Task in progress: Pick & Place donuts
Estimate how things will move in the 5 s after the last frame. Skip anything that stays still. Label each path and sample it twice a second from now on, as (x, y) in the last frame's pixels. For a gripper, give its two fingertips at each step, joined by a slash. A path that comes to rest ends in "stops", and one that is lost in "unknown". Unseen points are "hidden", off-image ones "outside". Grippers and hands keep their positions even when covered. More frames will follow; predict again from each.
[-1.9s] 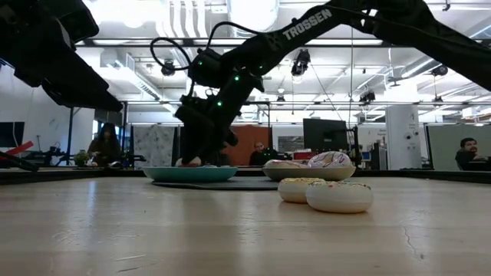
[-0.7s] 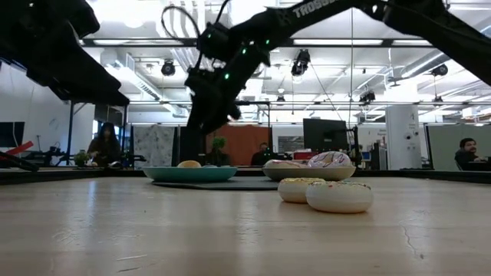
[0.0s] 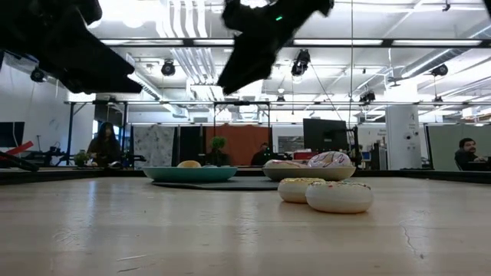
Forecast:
robot's left gripper: (139, 87)/(133, 72) (157, 76)/(150, 61) (211, 86)/(206, 73) (279, 122)/(279, 114) (307, 168)/(310, 165) (306, 172)/(305, 172) (306, 172)/(305, 172) (303, 178)/(302, 179) (311, 191)/(312, 195) (315, 186)/(316, 190) (315, 186)/(315, 190)
robot's right gripper: (219, 86)/(224, 92) (284, 84)/(282, 93) (326, 93)/(315, 104) (360, 100)/(343, 111) (399, 135)/(380, 143) (400, 135)/(381, 143) stops

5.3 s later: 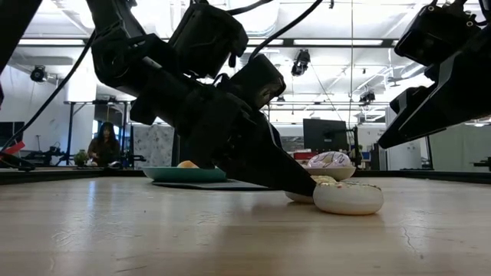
yellow-iced sprinkled donut: (311, 189) (308, 163) (283, 131) (243, 121) (195, 134) (166, 140) (165, 148) (167, 159) (167, 164) (165, 167) (163, 169)
robot's left gripper: (315, 187)/(315, 190) (317, 159)/(318, 157) (285, 125)/(289, 126) (246, 116)/(249, 121) (199, 126)/(201, 132) (163, 139)/(167, 143) (168, 146)/(174, 147) (165, 163)/(171, 165) (168, 162)/(174, 163) (162, 168)/(168, 169) (163, 167)/(170, 168)
robot's right gripper: (401, 136)/(383, 144) (401, 136)/(383, 144) (400, 133)/(382, 142) (399, 131)/(381, 140) (397, 128)/(379, 138) (390, 123)/(374, 132) (384, 115)/(368, 126) stops

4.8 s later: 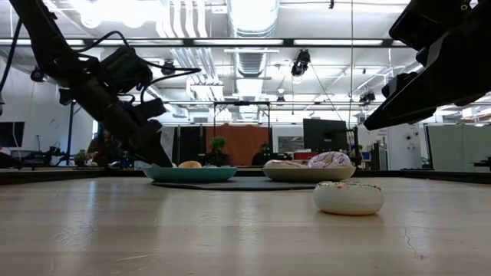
white sprinkled donut: (348, 198) (348, 198) (348, 198) (348, 198) (348, 198) (348, 198) (348, 198) (347, 199) (331, 188) (273, 141) (222, 113)
robot's left gripper: (163, 167)/(170, 168) (163, 167)/(169, 168) (163, 166)/(169, 168) (163, 168)/(170, 169) (175, 154)/(183, 151) (189, 95)/(189, 78) (167, 61)/(155, 36) (166, 63)/(156, 39) (165, 65)/(155, 41) (151, 92)/(148, 82) (130, 111)/(125, 99)
robot's right gripper: (384, 115)/(368, 126) (384, 115)/(368, 126) (384, 115)/(368, 126) (384, 115)/(368, 126) (383, 100)/(366, 116) (368, 118)/(336, 137) (357, 183)/(323, 185) (352, 207)/(323, 202) (348, 202)/(325, 198) (289, 152)/(281, 152) (213, 115)/(217, 119)

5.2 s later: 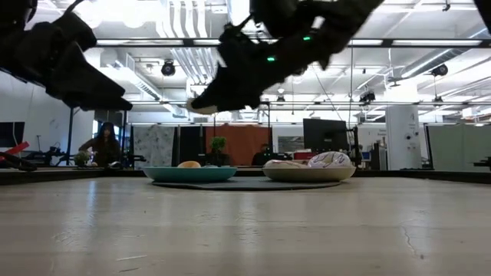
white sprinkled donut: (203, 106) (182, 147) (186, 161) (185, 167) stops
robot's left gripper: (129, 105)/(124, 93) (130, 97)/(124, 84) (130, 92)/(123, 78) (130, 92)/(123, 77) (136, 70)/(128, 56) (141, 55)/(134, 39) (156, 53)/(154, 41) (151, 78)/(149, 68) (145, 76)/(142, 66) (135, 70)/(128, 58) (132, 67)/(123, 55)
robot's right gripper: (197, 108)/(204, 112) (169, 146)/(179, 148) (175, 160)/(185, 161) (174, 159)/(188, 159) (194, 99)/(206, 105) (263, 64)/(264, 73) (345, 37)/(333, 51) (371, 60)/(356, 73) (372, 59)/(357, 71) (376, 52)/(360, 63) (381, 51)/(361, 62)

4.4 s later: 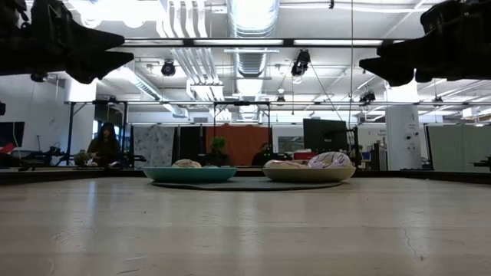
robot's left gripper: (136, 67)/(129, 55) (132, 66)/(124, 55) (131, 58)/(120, 46) (131, 61)/(120, 50) (131, 76)/(124, 64) stops
robot's right gripper: (375, 52)/(359, 64) (379, 50)/(361, 61) (382, 48)/(364, 58) (388, 46)/(369, 56) (380, 67)/(367, 77) (385, 63)/(368, 75) stops

